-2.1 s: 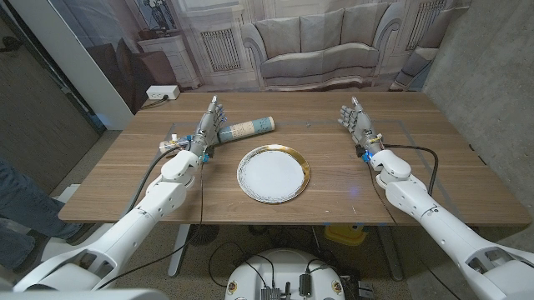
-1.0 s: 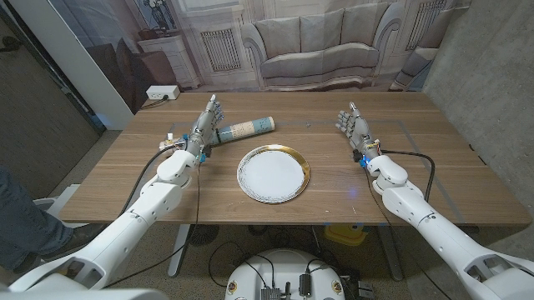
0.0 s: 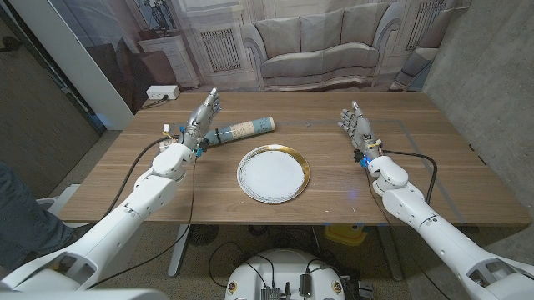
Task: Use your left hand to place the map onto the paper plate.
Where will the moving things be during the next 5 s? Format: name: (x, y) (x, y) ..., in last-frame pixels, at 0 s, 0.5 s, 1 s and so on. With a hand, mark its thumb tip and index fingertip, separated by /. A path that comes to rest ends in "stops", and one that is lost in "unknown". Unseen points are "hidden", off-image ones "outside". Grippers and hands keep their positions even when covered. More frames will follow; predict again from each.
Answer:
left robot hand: (214, 88)/(218, 96) (214, 86)/(217, 93) (212, 84)/(212, 90) (209, 82)/(206, 86) (209, 82)/(203, 84) (210, 83)/(201, 82) (210, 84)/(199, 81) stops

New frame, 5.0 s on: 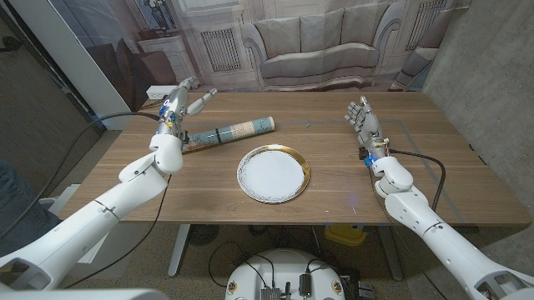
left robot hand: (216, 90)/(196, 79) (220, 93)/(200, 81) (222, 95)/(202, 83) (221, 97)/(201, 84) (220, 98)/(200, 84) (221, 99)/(202, 84) (224, 101)/(205, 84) (228, 104)/(208, 86) (228, 108)/(209, 88) (229, 111)/(210, 90) (230, 114)/(212, 92)

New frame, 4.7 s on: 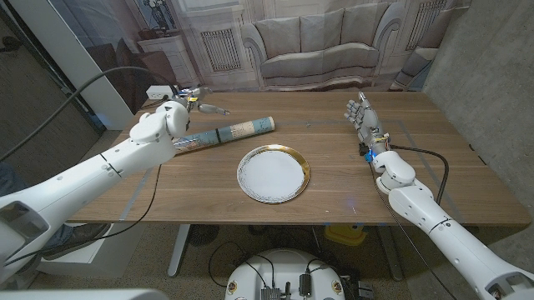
left robot hand: (229, 112)/(211, 91) (230, 116)/(213, 93) (230, 119)/(214, 97) (231, 123)/(214, 99) (231, 126)/(214, 101) (232, 129)/(215, 105) (233, 132)/(217, 108) (234, 136)/(218, 113) (235, 139)/(218, 117) (236, 142)/(219, 119) (237, 144)/(220, 122)

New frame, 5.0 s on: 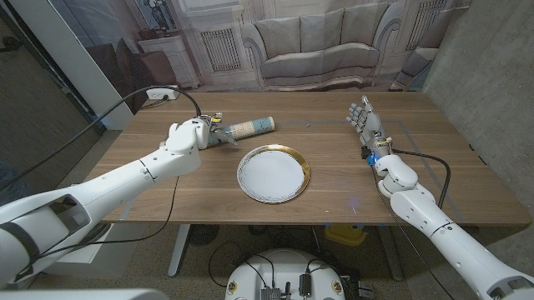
left robot hand: (237, 144)/(220, 122) (236, 146)/(221, 123) (237, 147)/(222, 125) (237, 148)/(223, 126) (237, 149)/(224, 127) (234, 148)/(224, 128) (231, 147)/(223, 128) (228, 147)/(222, 128) (227, 147)/(221, 128) stops

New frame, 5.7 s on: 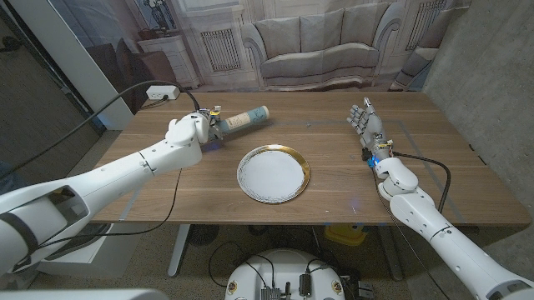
rolled map tube: (214, 129) (216, 126) (221, 124) (225, 123) (229, 122) (235, 120) (239, 120) (242, 122) (247, 122) (251, 124) (255, 127)
left robot hand: (222, 139)/(219, 122) (224, 136)/(222, 118) (228, 133)/(228, 116) (232, 132)/(233, 115) (235, 132)/(237, 114) (240, 131)/(243, 113) (244, 132)/(247, 113) (247, 133)/(250, 114) (250, 135)/(255, 115) (254, 136)/(259, 117) (257, 138)/(264, 119)

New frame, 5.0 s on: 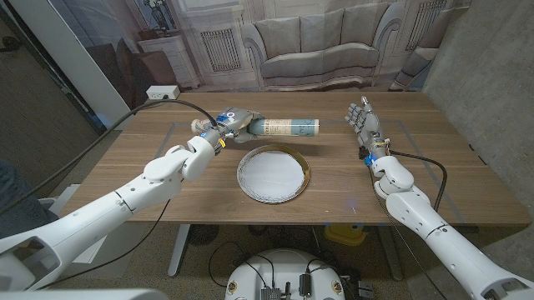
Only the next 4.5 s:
rolled map tube: (255, 127) (258, 128) (263, 130) (268, 132) (271, 136) (272, 140) (274, 145) (275, 149) (276, 153) (278, 156)
left robot hand: (257, 138)/(264, 119) (260, 139)/(268, 121) (264, 142)/(273, 123) (267, 144)/(277, 126) (270, 148)/(280, 129) (270, 152)/(282, 133) (271, 156)/(283, 138) (272, 160)/(284, 142) (273, 163)/(286, 145) (275, 166)/(287, 148)

